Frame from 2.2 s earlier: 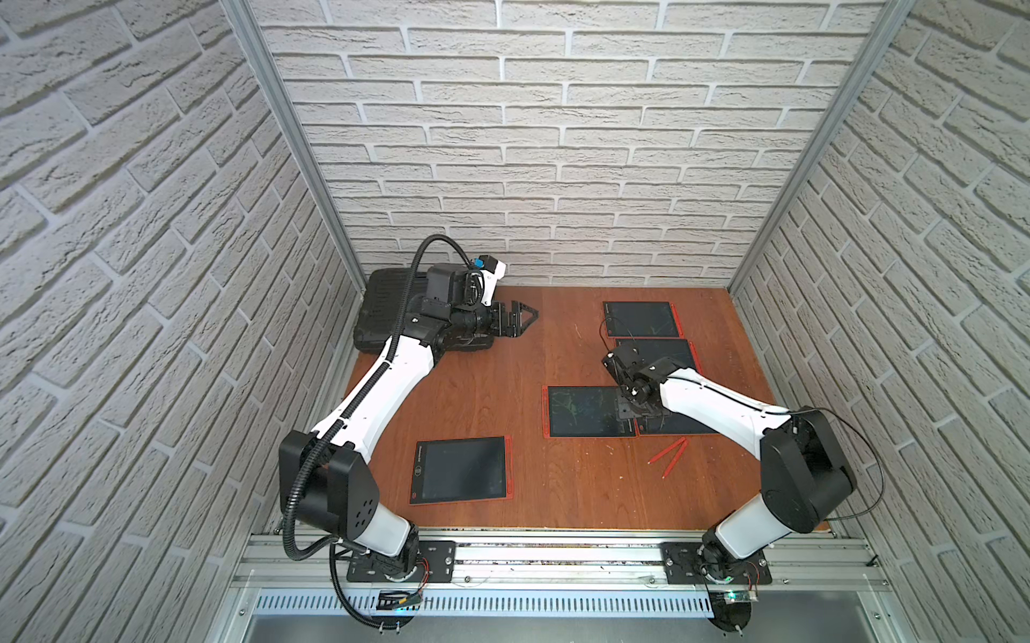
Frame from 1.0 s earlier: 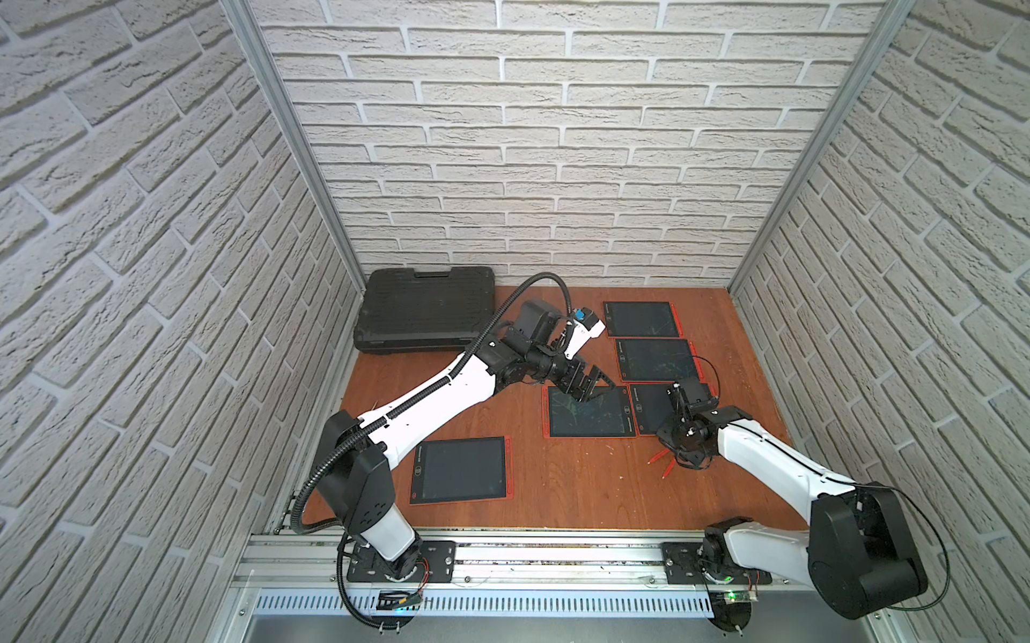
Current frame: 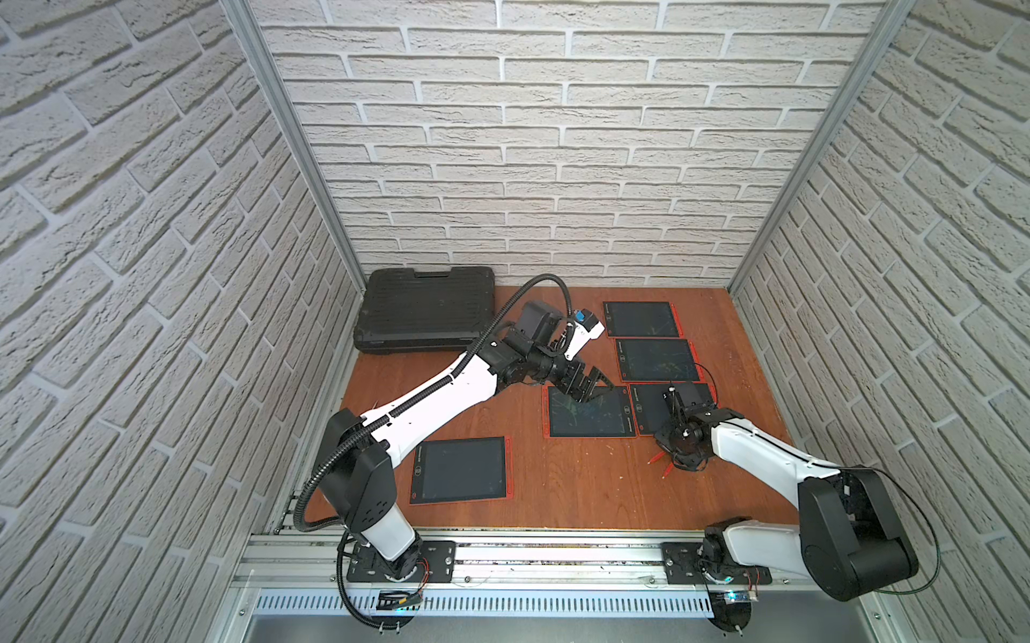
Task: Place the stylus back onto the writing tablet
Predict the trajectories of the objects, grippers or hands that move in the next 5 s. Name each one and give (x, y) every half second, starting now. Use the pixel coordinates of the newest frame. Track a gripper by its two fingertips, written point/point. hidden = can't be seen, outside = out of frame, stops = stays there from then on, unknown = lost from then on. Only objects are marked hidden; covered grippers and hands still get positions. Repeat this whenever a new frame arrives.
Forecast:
red stylus: (666, 452) (666, 452) (666, 452) (668, 453) (668, 452) (660, 448) (647, 440) (626, 432) (588, 423) (566, 424) (565, 424)
robot's left gripper: (586, 368)/(612, 389) (586, 369)/(612, 390) (585, 369)/(612, 390) (585, 369)/(612, 390) (585, 369)/(611, 390) (584, 370)/(611, 390) (583, 370)/(610, 391) (582, 370)/(609, 390) (559, 353)/(589, 370) (537, 332)/(569, 344) (534, 330)/(566, 341)
robot's right gripper: (667, 446)/(673, 451) (668, 444)/(672, 447) (668, 445)/(671, 447) (667, 448)/(670, 450) (668, 448)/(673, 451) (667, 448)/(670, 450) (647, 431)/(650, 433) (624, 424)/(627, 425) (583, 411)/(585, 411) (562, 413)/(569, 413) (561, 416)/(567, 416)

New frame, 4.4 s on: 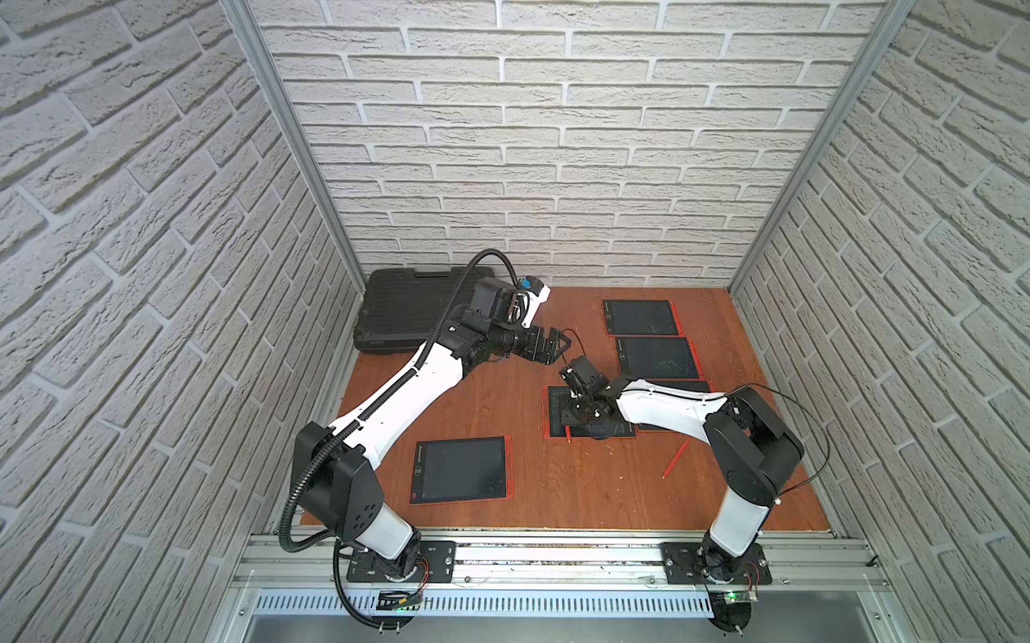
robot's left gripper: (538, 333)/(570, 345) (534, 330)/(566, 341) (534, 330)/(566, 341) (534, 330)/(566, 341) (518, 339)/(554, 344) (519, 379)/(557, 379) (531, 410)/(555, 406) (544, 418)/(563, 414) (553, 416)/(568, 413) stops
robot's right gripper: (564, 414)/(569, 414) (559, 418)/(567, 418) (564, 414)/(565, 414) (564, 416)/(566, 416) (574, 413)/(583, 412) (595, 408)/(627, 397) (630, 428)/(663, 409) (632, 446)/(664, 426) (639, 445)/(672, 426) stops

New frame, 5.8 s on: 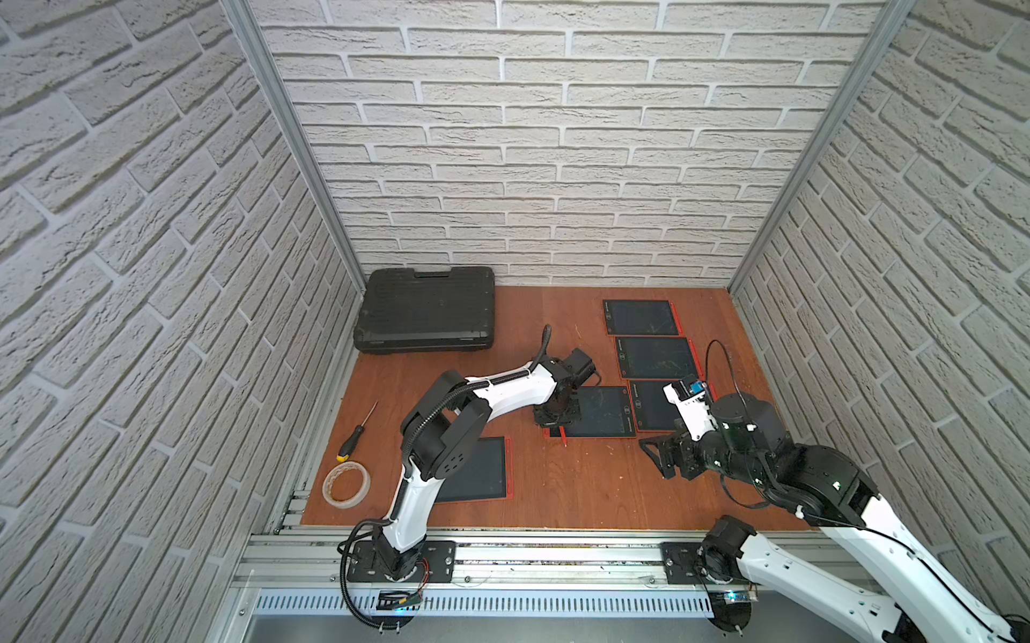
red stylus: (562, 424) (552, 424) (546, 424) (544, 424) (544, 424) (544, 424) (547, 424) (546, 424) (539, 420) (533, 414) (534, 411)
robot's left gripper: (558, 424)/(563, 423) (551, 423)/(556, 423) (542, 420)/(546, 420) (534, 415)/(540, 414) (536, 417)/(545, 416) (537, 419)/(545, 419) (545, 423)/(551, 423) (547, 424)/(550, 424) (535, 419)/(538, 419) (531, 406)/(535, 406) (535, 404)/(538, 404)

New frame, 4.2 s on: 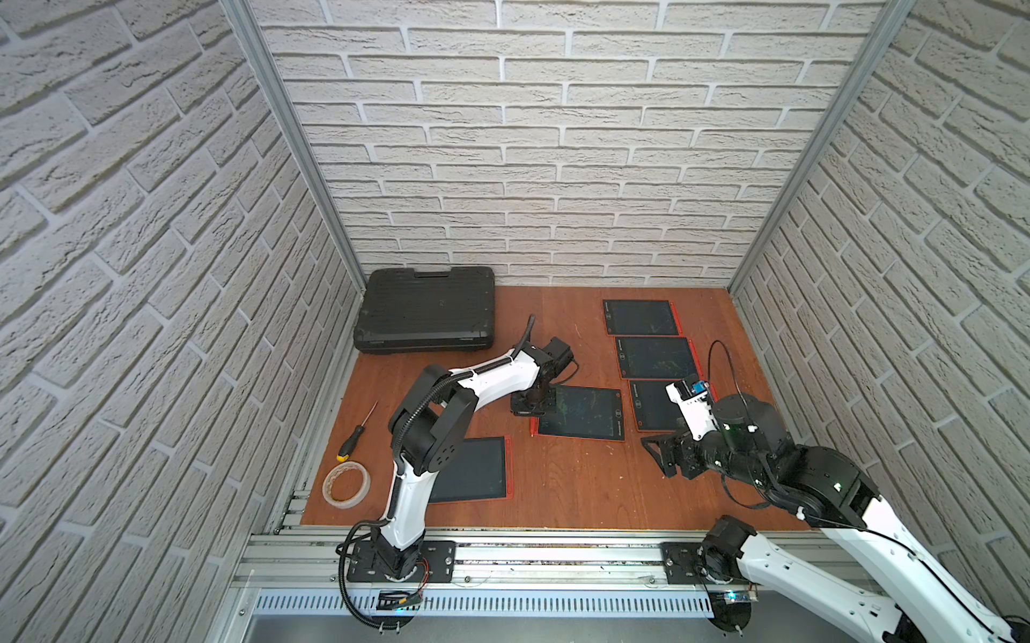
robot's left gripper: (531, 414)/(534, 414) (533, 403)/(536, 403) (535, 405)/(539, 406) (535, 406)/(539, 406) (530, 406)/(536, 406) (530, 415)/(543, 414) stops

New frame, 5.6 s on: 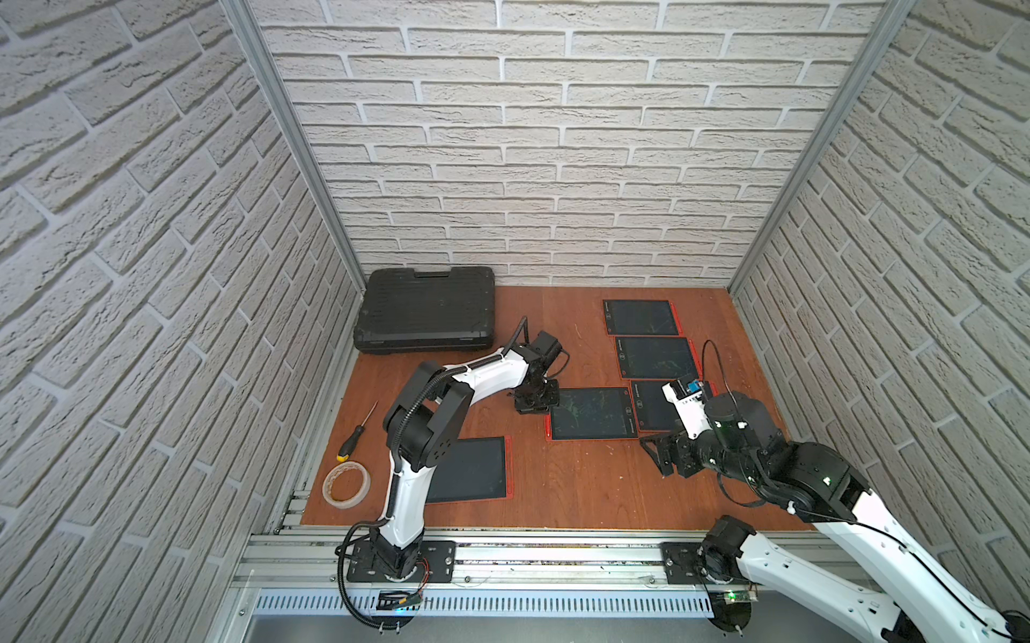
robot's left gripper: (548, 413)/(548, 413) (548, 413)/(549, 413) (550, 409)/(550, 409) (550, 410)/(550, 410) (550, 410)/(551, 410) (551, 408)/(552, 408) (548, 405)/(549, 405) (549, 409)/(549, 409) (548, 410)/(549, 410) (547, 402)/(550, 401) (526, 412)/(549, 409)
robot's right gripper: (641, 441)/(675, 425) (641, 440)/(675, 424) (641, 440)/(675, 424) (641, 440)/(675, 424) (641, 440)/(675, 424) (641, 440)/(675, 424) (640, 440)/(674, 424) (640, 440)/(674, 424) (640, 440)/(674, 424) (633, 430)/(670, 424) (609, 437)/(650, 439)

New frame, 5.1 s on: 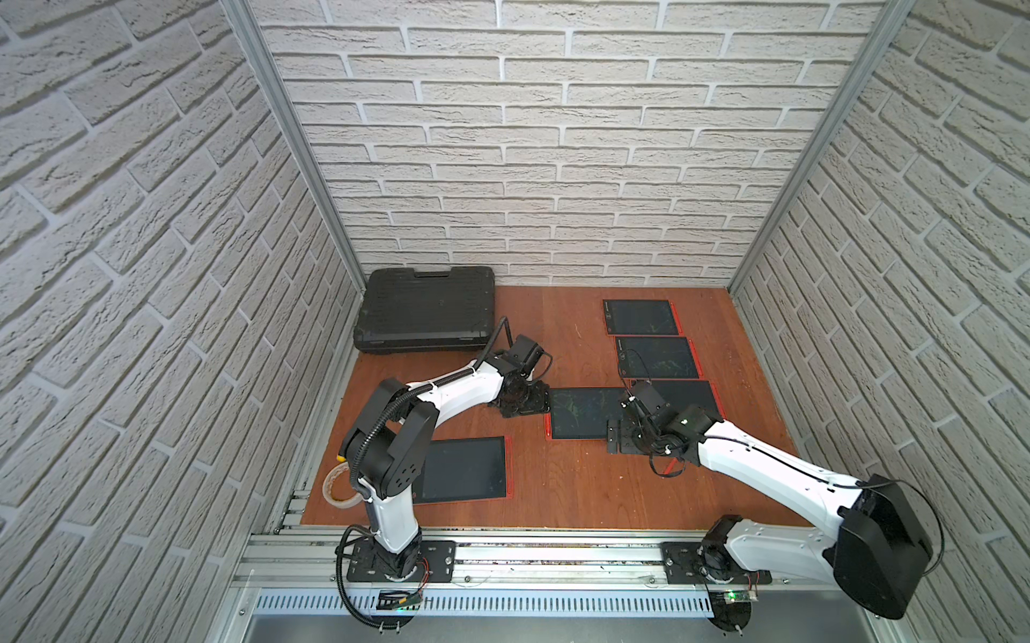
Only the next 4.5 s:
red stylus: (547, 416) (547, 416) (542, 414) (534, 410) (533, 410) (533, 410) (533, 405) (533, 401) (532, 390) (530, 373)
black writing tablet with red edge: (592, 413) (592, 413) (587, 412) (579, 410) (578, 410) (578, 410) (577, 405) (576, 401) (575, 390) (572, 373)
robot's left gripper: (524, 413)/(550, 410) (524, 412)/(558, 405) (517, 413)/(552, 404) (513, 415)/(548, 405) (509, 409)/(544, 401) (508, 427)/(545, 421) (530, 441)/(565, 431) (539, 435)/(570, 421) (538, 419)/(567, 403) (533, 398)/(560, 382)
robot's right gripper: (609, 437)/(649, 440) (605, 434)/(642, 443) (599, 419)/(633, 429) (589, 420)/(620, 428) (595, 420)/(627, 424) (585, 437)/(615, 440) (579, 445)/(610, 448) (578, 434)/(610, 437) (571, 414)/(602, 417) (564, 394)/(594, 398)

